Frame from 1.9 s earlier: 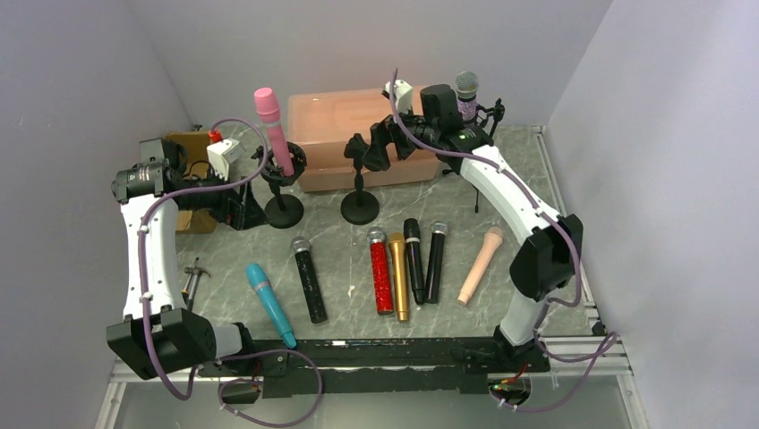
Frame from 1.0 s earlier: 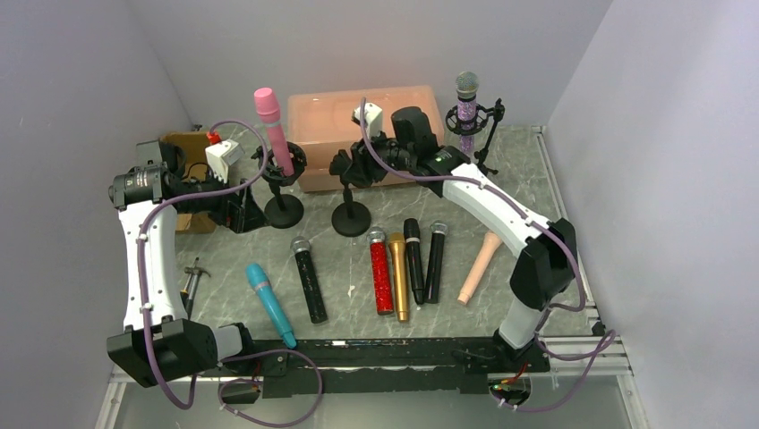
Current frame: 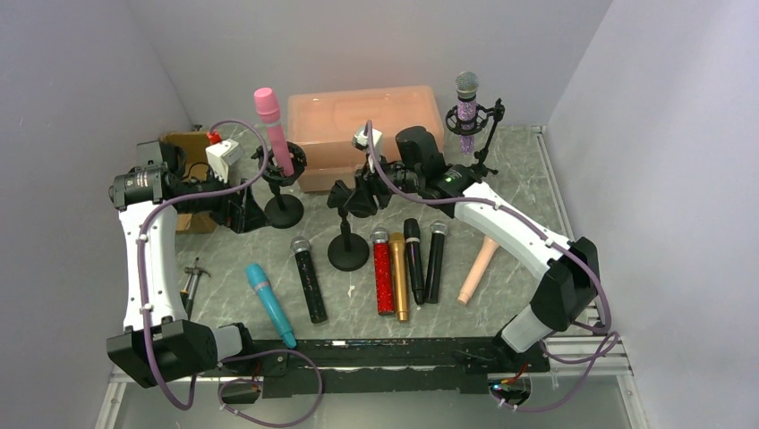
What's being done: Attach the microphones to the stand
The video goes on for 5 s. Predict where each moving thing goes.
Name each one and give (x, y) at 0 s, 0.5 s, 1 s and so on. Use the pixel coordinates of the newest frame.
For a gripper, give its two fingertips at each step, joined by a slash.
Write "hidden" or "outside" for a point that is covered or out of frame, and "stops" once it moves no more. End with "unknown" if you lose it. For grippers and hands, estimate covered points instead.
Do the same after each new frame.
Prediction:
peach microphone: (480, 265) (480, 265) (480, 265) (480, 265) (471, 259) (404, 200) (352, 149) (339, 137) (335, 140) (344, 148) (392, 153)
robot's left gripper: (250, 206)/(272, 220) (255, 207)/(276, 223) (255, 206)/(276, 222) (255, 204)/(275, 220) (276, 209)/(292, 227) (302, 192)/(315, 218) (321, 188)/(331, 214) (328, 185)/(334, 202) (327, 186)/(331, 193) (328, 192)/(334, 206) (335, 190)/(342, 223)
robot's right gripper: (345, 207)/(351, 196) (358, 207)/(384, 190) (457, 235)/(487, 249) (472, 260)/(493, 275) (475, 258)/(482, 264) (406, 207)/(417, 209) (335, 151)/(348, 150) (316, 145)/(328, 144) (308, 139)/(328, 136) (310, 147)/(321, 144) (375, 141)/(387, 137)

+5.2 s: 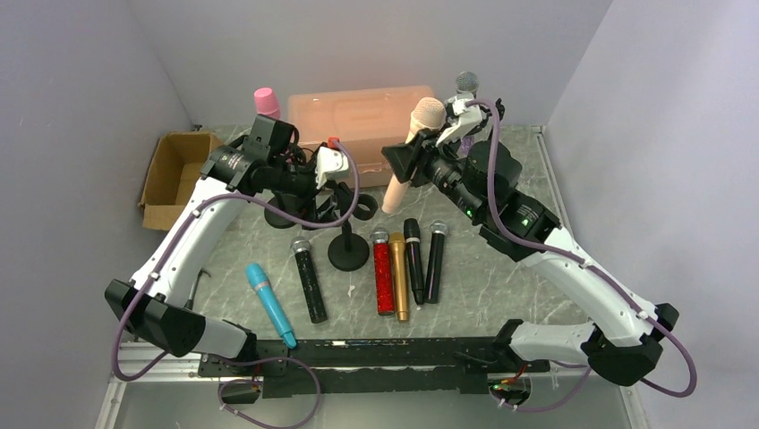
peach microphone: (412, 154) (407, 173) (408, 171) (403, 166) (395, 150) (377, 153) (379, 156) (379, 159) (369, 174) (368, 181) (367, 183)
robot's left gripper: (338, 188)/(342, 223) (341, 177)/(340, 216) (348, 192)/(346, 218) (341, 191)/(346, 208) (335, 190)/(348, 219) (329, 183)/(335, 220) (336, 178)/(336, 216) (342, 186)/(342, 205) (341, 193)/(342, 203) (337, 191)/(342, 204) (333, 193)/(340, 227)
robot's right gripper: (384, 148)/(397, 144) (383, 169)/(395, 165) (384, 169)/(395, 166) (380, 159)/(392, 157) (373, 143)/(385, 141) (357, 143)/(370, 141) (360, 148)/(373, 146) (360, 149)/(373, 148) (347, 172)/(360, 168) (352, 172)/(365, 169) (346, 179)/(370, 172)

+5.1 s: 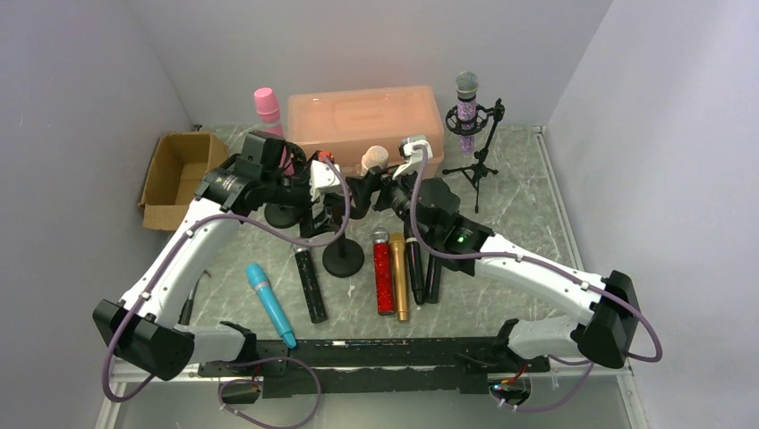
robot's left gripper: (336, 191)/(340, 228) (341, 195)/(342, 223) (335, 195)/(337, 226) (338, 196)/(341, 217) (334, 194)/(339, 230) (340, 199)/(341, 216) (340, 199)/(341, 212) (334, 186)/(340, 221) (328, 182)/(335, 218) (322, 182)/(331, 218) (315, 187)/(327, 223)
robot's right gripper: (347, 177)/(373, 169) (350, 174)/(365, 168) (350, 172)/(366, 167) (351, 173)/(367, 168) (350, 174)/(365, 169) (350, 174)/(365, 169) (349, 180)/(364, 175) (342, 185)/(368, 175) (364, 205)/(389, 179) (364, 224)/(379, 197) (355, 207)/(366, 186)

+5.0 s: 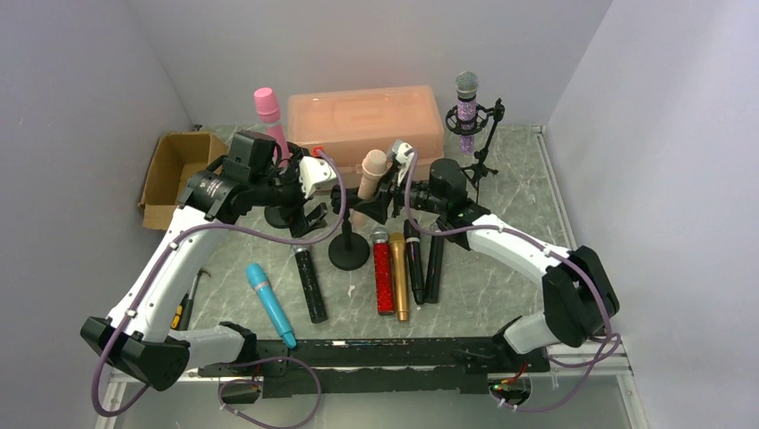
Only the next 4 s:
black round-base microphone stand with clip: (350, 228) (358, 214) (374, 191) (381, 183) stops
peach microphone: (368, 187) (372, 177) (385, 160) (393, 151) (404, 154) stops
robot's left gripper: (315, 188)/(327, 224) (311, 184)/(325, 219) (309, 182)/(324, 217) (308, 184)/(325, 216) (288, 200)/(311, 221) (259, 224)/(286, 239) (248, 212)/(277, 220) (244, 212)/(275, 219) (242, 203)/(275, 210)
robot's right gripper: (354, 206)/(364, 188) (359, 194)/(368, 182) (374, 167)/(388, 158) (376, 162)/(401, 151) (399, 172)/(433, 161) (466, 207)/(501, 214) (495, 208)/(527, 221) (502, 210)/(533, 224) (496, 211)/(527, 221)

